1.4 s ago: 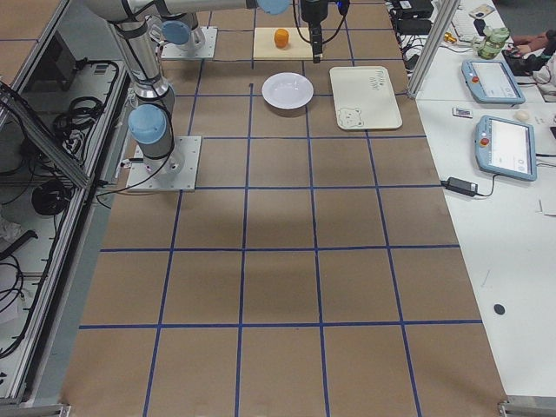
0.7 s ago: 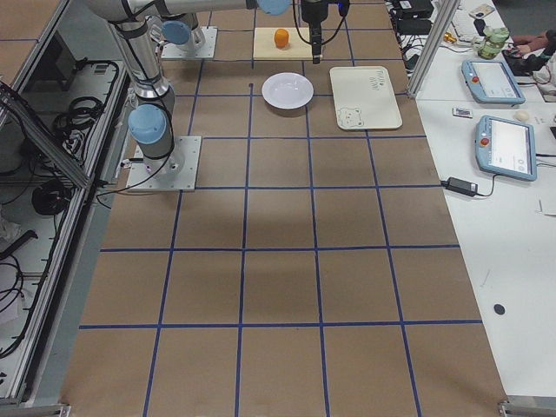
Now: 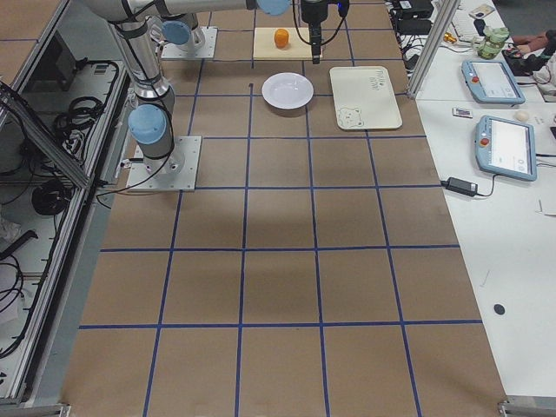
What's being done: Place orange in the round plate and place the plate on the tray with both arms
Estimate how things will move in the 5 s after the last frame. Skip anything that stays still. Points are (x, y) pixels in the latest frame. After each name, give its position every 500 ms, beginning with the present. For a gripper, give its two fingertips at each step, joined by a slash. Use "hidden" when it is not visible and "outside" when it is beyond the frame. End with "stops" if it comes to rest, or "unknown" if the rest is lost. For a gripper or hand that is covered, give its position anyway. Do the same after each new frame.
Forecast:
robot's left gripper: outside outside outside outside outside outside/(285, 8) (278, 17)/(278, 28) (282, 27)/(281, 39) (282, 33)/(280, 44) (284, 33)/(282, 42) (289, 38)/(289, 47)

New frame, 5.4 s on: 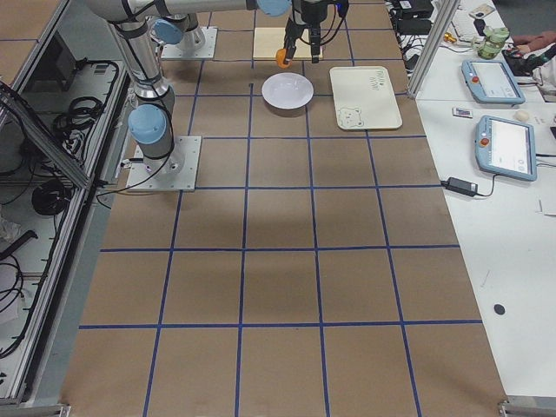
orange: (283, 58) (283, 73) (283, 88) (284, 88) (285, 88) hidden hidden hidden hidden hidden hidden
robot's left gripper: (284, 58)/(286, 68) (283, 80)/(286, 89) (286, 77)/(290, 89) (298, 49)/(301, 61) (299, 19)/(302, 31) (298, 6)/(300, 17) outside/(300, 2) outside stops
robot's right gripper: (315, 46)/(316, 63) (314, 46)/(316, 62) (315, 46)/(316, 63) (317, 47)/(318, 66) (311, 69)/(310, 90) (296, 89)/(295, 109) (290, 93)/(288, 113) (287, 93)/(285, 113) (285, 93)/(283, 113) (284, 98)/(283, 114) (284, 102)/(283, 111)

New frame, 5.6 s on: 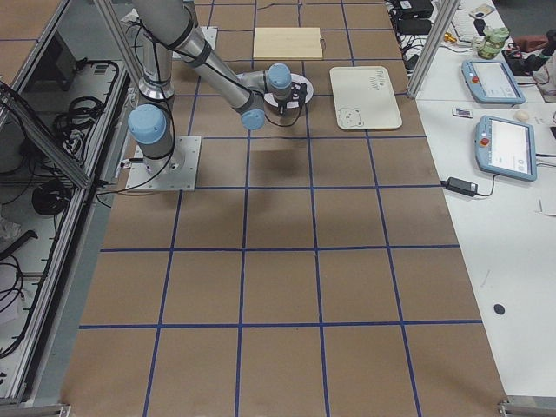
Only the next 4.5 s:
white round plate: (288, 90) (298, 86) (308, 81) (333, 81) (359, 85) (365, 89) stops
robot's right gripper: (284, 105)/(284, 107) (290, 102)/(289, 104) (299, 98)/(298, 99) (329, 88)/(329, 89) (358, 96)/(358, 98) (362, 97)/(361, 100) (367, 84)/(363, 102) (357, 74)/(355, 92) (322, 49)/(322, 66) (305, 48)/(306, 64)

